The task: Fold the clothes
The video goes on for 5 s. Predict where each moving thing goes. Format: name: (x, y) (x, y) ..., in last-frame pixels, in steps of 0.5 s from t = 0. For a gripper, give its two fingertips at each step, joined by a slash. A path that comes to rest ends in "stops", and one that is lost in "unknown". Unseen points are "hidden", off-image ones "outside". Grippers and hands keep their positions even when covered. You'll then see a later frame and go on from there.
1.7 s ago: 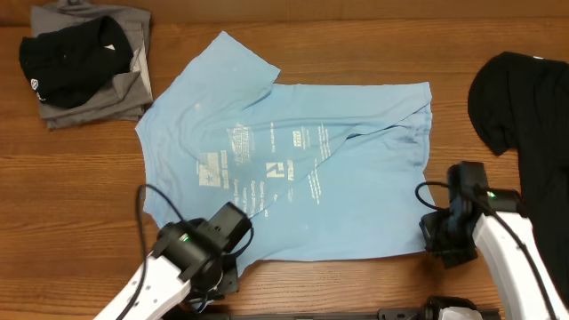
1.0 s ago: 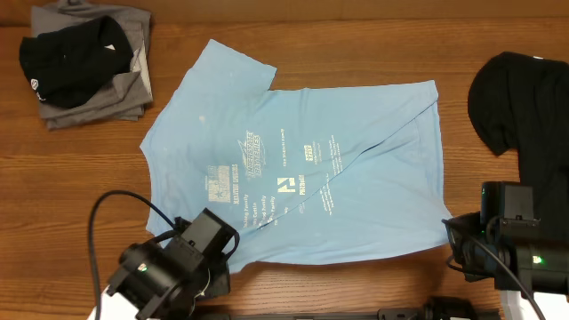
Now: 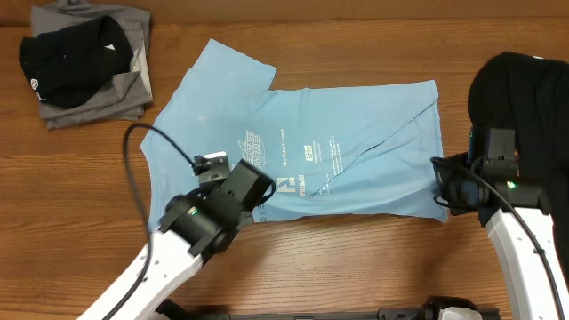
robot's left gripper: (220, 201)/(220, 201) (211, 180)/(219, 177) (196, 176)/(239, 167) (213, 189)/(247, 186) (193, 192)/(225, 189) (204, 184)/(225, 186) (206, 184)/(223, 187) (211, 189)/(219, 191) (210, 186)/(214, 187) (200, 171)/(201, 171) (157, 141)/(181, 144)
robot's right gripper: (443, 178)/(443, 178) (437, 167)/(437, 167) (418, 143)/(445, 177) (396, 152)/(424, 183) stops

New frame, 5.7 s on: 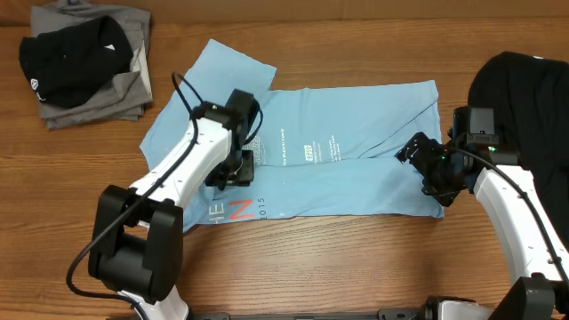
robot's left gripper: (221, 185)/(237, 184) (216, 186)/(223, 186) (221, 182)/(221, 182) (215, 187)/(215, 186) (184, 187)/(186, 187) (160, 147)/(160, 147) (210, 164)/(214, 163) (219, 165)/(222, 164) (216, 143)/(221, 142) (207, 134)/(223, 130) (206, 138)/(224, 133)

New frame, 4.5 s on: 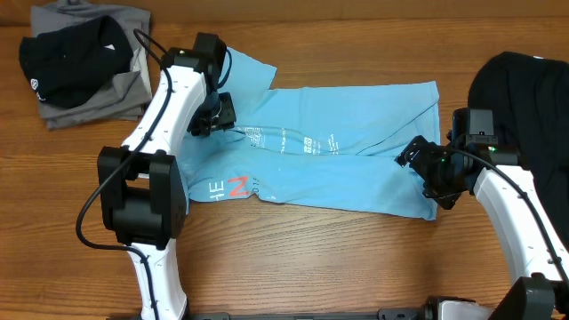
light blue t-shirt: (289, 140) (289, 140) (289, 140) (289, 140) (289, 140) (289, 140) (289, 140) (288, 140) (288, 147) (287, 152) (287, 152)
robot's left gripper: (207, 134)/(223, 130) (206, 138)/(224, 133) (212, 134)/(227, 130) (219, 114)/(234, 109) (217, 117)/(232, 113) (227, 161)/(227, 161) (236, 194)/(236, 194) (231, 203)/(231, 203) (224, 218)/(224, 218) (223, 235)/(223, 235) (229, 214)/(231, 213)
robot's right gripper: (397, 160)/(427, 189) (397, 160)/(427, 189) (397, 160)/(427, 188) (397, 158)/(427, 187) (397, 160)/(427, 189) (411, 176)/(411, 176) (406, 184)/(406, 184) (405, 198)/(405, 198) (409, 207)/(409, 207) (435, 229)/(435, 229) (421, 197)/(421, 197)

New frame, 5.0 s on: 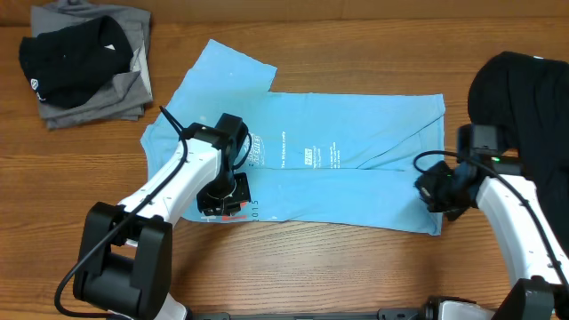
light blue t-shirt: (287, 152) (287, 152) (287, 152) (286, 154) (294, 160) (301, 167) (306, 171) stops
robot's left gripper: (229, 214)/(231, 213) (229, 203)/(230, 203) (232, 203)/(232, 203) (229, 219)/(230, 219) (228, 238)/(228, 238) (248, 234)/(251, 234) (220, 106)/(268, 100) (188, 54)/(228, 50) (204, 63)/(240, 62) (203, 68)/(238, 66) (204, 73)/(239, 72)
robot's right gripper: (421, 197)/(421, 197) (398, 201)/(398, 201) (399, 205)/(399, 205) (400, 213)/(400, 213) (414, 240)/(414, 240) (442, 232)/(444, 235) (446, 114)/(479, 147) (426, 129)/(458, 160) (422, 135)/(457, 163) (423, 132)/(457, 160) (424, 126)/(458, 153)

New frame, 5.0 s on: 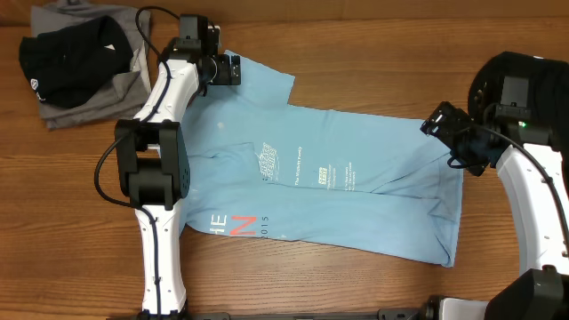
light blue t-shirt: (306, 171) (306, 171) (306, 171) (306, 171) (306, 171) (306, 171) (306, 171) (308, 175) (309, 182) (308, 190) (307, 198)
robot's left gripper: (204, 73)/(239, 72) (217, 73)/(227, 73) (222, 76)/(222, 76) (222, 77)/(222, 77) (222, 77)/(222, 77) (222, 78)/(222, 78) (224, 82)/(224, 82) (214, 72)/(214, 72) (197, 102)/(197, 102) (178, 122)/(178, 122) (188, 139)/(188, 139)
robot's right gripper: (424, 126)/(458, 153) (430, 107)/(461, 131) (451, 89)/(480, 111) (452, 123)/(483, 143) (444, 120)/(472, 135) (444, 123)/(465, 132) (455, 129)/(455, 129) (456, 133)/(456, 133) (464, 142)/(464, 142) (472, 154)/(472, 154) (470, 173)/(471, 173)

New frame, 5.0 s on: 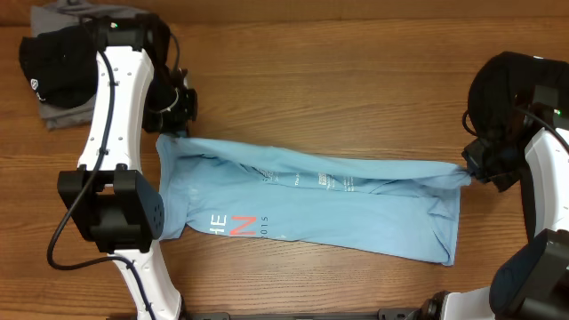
light blue t-shirt: (307, 198) (309, 206) (308, 208) (305, 208) (303, 208) (300, 208) (300, 208) (300, 208) (298, 208) (292, 207) (286, 207)
robot's left gripper: (188, 139)/(188, 139) (183, 165)/(183, 165) (185, 189)/(186, 189) (167, 190)/(167, 190) (163, 195)/(177, 191) (164, 194)/(180, 188) (206, 177)/(219, 175) (245, 195)/(246, 195) (224, 190)/(224, 190) (223, 199)/(224, 199) (205, 197)/(205, 197)
robot's right gripper: (470, 173)/(471, 173) (474, 183)/(474, 183) (475, 196)/(475, 196) (487, 208)/(487, 208) (477, 217)/(477, 217) (455, 194)/(484, 233) (441, 177)/(470, 212) (418, 184)/(423, 188) (408, 203)/(408, 203) (405, 208)/(405, 209) (403, 211)/(404, 211)

